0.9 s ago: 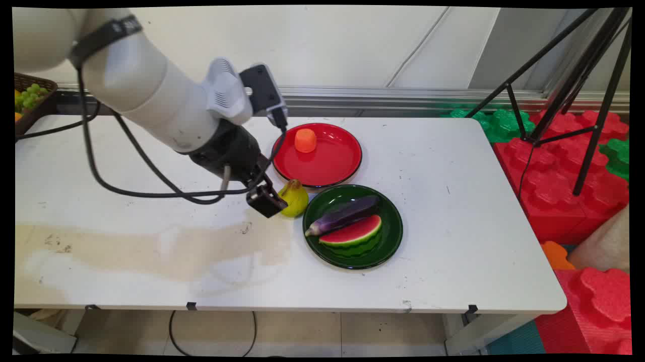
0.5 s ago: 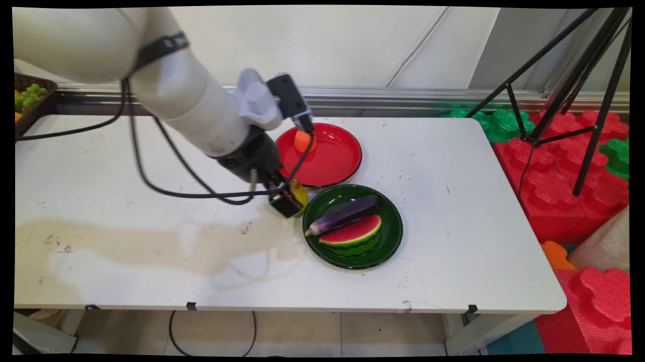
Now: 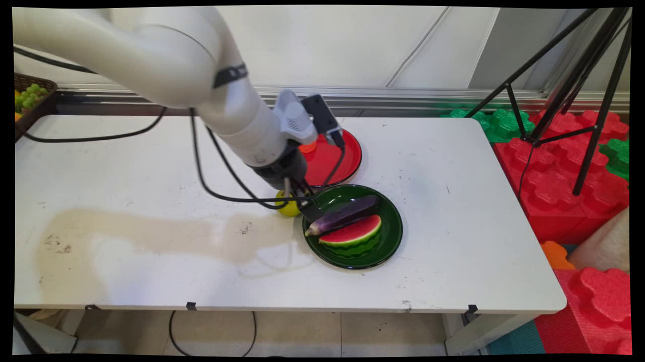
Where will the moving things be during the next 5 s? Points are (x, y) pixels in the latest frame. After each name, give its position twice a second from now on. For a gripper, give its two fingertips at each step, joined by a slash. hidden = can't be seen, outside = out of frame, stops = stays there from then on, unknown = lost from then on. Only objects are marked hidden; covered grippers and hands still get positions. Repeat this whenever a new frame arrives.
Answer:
purple eggplant: (343, 215) (343, 215) (343, 215) (343, 215) (345, 210) (346, 195) (343, 165) (335, 126) (325, 114) (320, 125) (322, 143)
black robot gripper: (313, 221)/(317, 207) (327, 224)/(325, 206) (337, 231)/(330, 210) (340, 230)/(333, 212) (340, 223)/(334, 209) (338, 210)/(334, 195) (335, 181)/(331, 165) (329, 143)/(327, 126) (321, 128)/(320, 113) (317, 137)/(314, 122) (318, 153)/(314, 139)

